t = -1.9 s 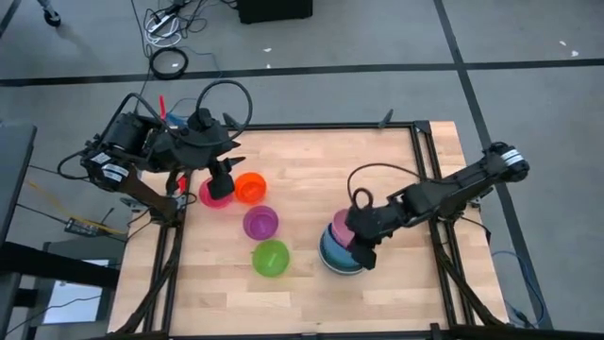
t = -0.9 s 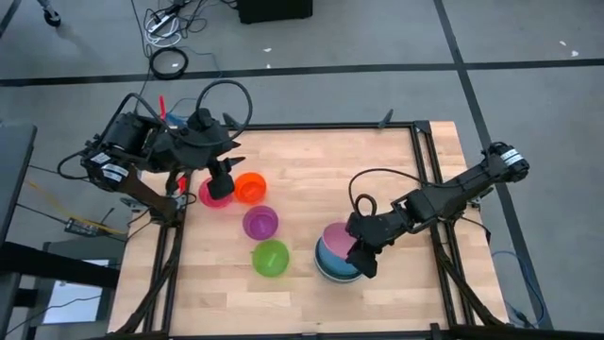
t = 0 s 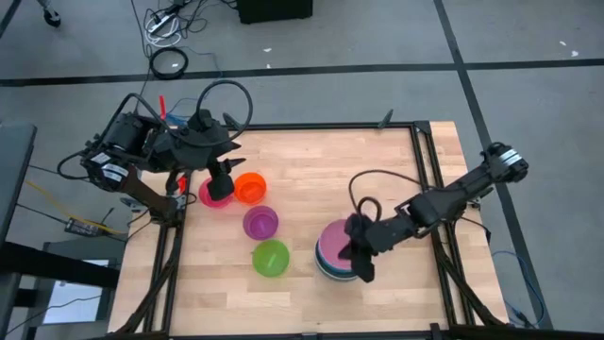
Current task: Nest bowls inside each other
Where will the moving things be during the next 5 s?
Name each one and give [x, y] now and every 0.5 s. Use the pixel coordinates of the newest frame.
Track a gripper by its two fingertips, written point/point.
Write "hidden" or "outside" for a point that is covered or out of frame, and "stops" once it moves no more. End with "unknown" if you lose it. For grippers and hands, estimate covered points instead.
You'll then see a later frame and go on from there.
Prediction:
purple bowl: [261, 223] [261, 223] [261, 223] [261, 223] [261, 223] [261, 223] [262, 220] [278, 212] [323, 222] [336, 236] [342, 241]
robot's left gripper: [240, 147]/[244, 159] [238, 195]/[238, 208] [225, 214]/[224, 225] [235, 224]/[229, 232] [251, 228]/[246, 236] [250, 229]/[245, 237] [252, 230]/[249, 234] [275, 217]/[275, 217] [308, 242]/[308, 242] [328, 247]/[328, 248] [332, 245]/[329, 252]
robot's right gripper: [338, 259]/[338, 257] [339, 212]/[340, 210] [373, 185]/[374, 184] [372, 184]/[374, 183] [372, 185]/[373, 184] [371, 187]/[372, 185] [370, 187]/[372, 186] [370, 187]/[371, 186] [380, 179]/[381, 179] stops

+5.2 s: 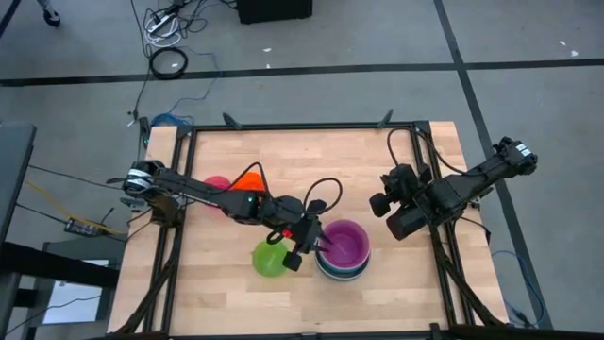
orange bowl: [250, 188] [250, 188] [250, 188] [250, 188] [250, 188] [250, 188] [258, 189] [304, 202] [327, 221] [342, 237] [342, 240]
robot's left gripper: [333, 244]/[330, 251] [320, 217]/[318, 224] [264, 184]/[264, 191] [242, 195]/[242, 201] [245, 201]/[244, 207] [246, 200]/[245, 206] [258, 200]/[258, 200] [304, 214]/[304, 215] [330, 242]/[330, 242] [333, 246]/[332, 251] [328, 242]/[326, 248]
robot's right gripper: [381, 179]/[382, 178] [380, 179]/[382, 178] [372, 182]/[373, 182] [369, 184]/[370, 183] [369, 184]/[370, 183] [368, 185]/[369, 184] [367, 185]/[368, 184] [373, 181]/[374, 180] stops

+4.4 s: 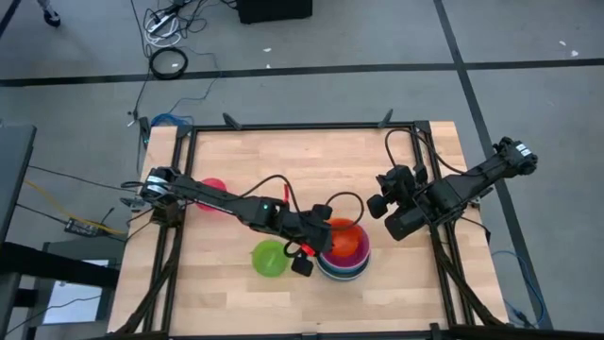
robot's left gripper: [334, 246]/[332, 251] [330, 243]/[327, 249] [333, 252]/[331, 258] [335, 250]/[333, 257] [326, 253]/[324, 259] [257, 233]/[255, 240] [260, 232]/[261, 237] [264, 237]/[265, 242] [261, 238]/[262, 243] [262, 240]/[264, 246] [263, 245]/[264, 250]

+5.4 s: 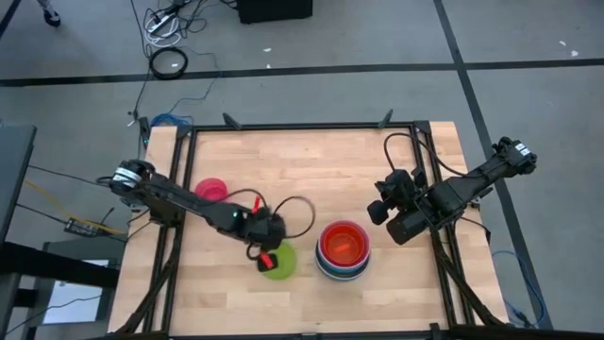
green bowl: [277, 261] [318, 248] [335, 245] [343, 244] stops
robot's left gripper: [279, 243]/[279, 243] [324, 219]/[324, 219] [340, 224]/[340, 226] [337, 218]/[338, 224] [244, 188]/[245, 194] [230, 193]/[231, 198] [215, 197]/[218, 201] [214, 207]/[218, 210] [219, 206]/[223, 209] [214, 206]/[218, 209] [259, 201]/[259, 201]
robot's right gripper: [375, 185]/[376, 185] [377, 184]/[378, 183] [379, 185]/[380, 184] [379, 185]/[380, 185] [379, 193]/[380, 192] [374, 197]/[375, 196] [373, 197]/[374, 196] [373, 197]/[374, 196] [372, 196]/[373, 195] [372, 196]/[373, 195] [375, 191]/[376, 190]

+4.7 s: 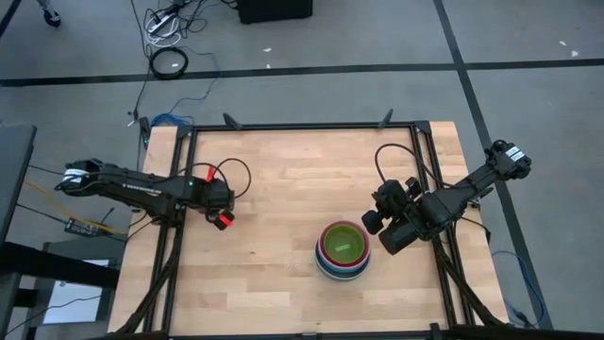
pinkish red bowl: hidden hidden [333, 214] [339, 232] [343, 241] stops
robot's left gripper: [218, 207]/[218, 208] [283, 195]/[283, 195] [330, 231]/[330, 231] [337, 251]/[337, 251] [338, 249]/[338, 254] [336, 240]/[336, 247] [287, 198]/[285, 208] [283, 132]/[283, 141] [241, 100]/[242, 109] [163, 108]/[164, 117] [175, 133]/[176, 141]
robot's right gripper: [372, 196]/[373, 195] [381, 187]/[382, 186] [382, 183]/[383, 182] [382, 183]/[383, 183] [382, 185]/[383, 184] [381, 185]/[382, 184] [355, 185]/[356, 184] [322, 173]/[322, 171] [353, 112]/[352, 110] [406, 118]/[405, 116] [399, 142]/[399, 141]

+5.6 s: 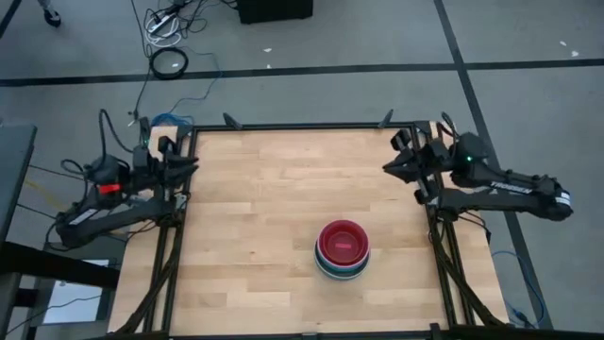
robot's left gripper: [198, 159]/[198, 166] [195, 164]/[195, 171] [228, 180]/[228, 186] [237, 186]/[237, 192] [239, 188]/[239, 194] [240, 201]/[238, 208] [239, 191]/[239, 197] [239, 191]/[239, 197] [239, 191]/[239, 197] [239, 190]/[239, 197] [236, 188]/[235, 194]
robot's right gripper: [385, 169]/[385, 168] [404, 182]/[403, 181] [379, 195]/[378, 194] [372, 202]/[371, 201] [370, 201]/[370, 201] [370, 194]/[370, 193] [369, 193]/[369, 192] [369, 193]/[369, 192] [369, 193]/[369, 192] [371, 204]/[371, 204] [377, 205]/[377, 205]

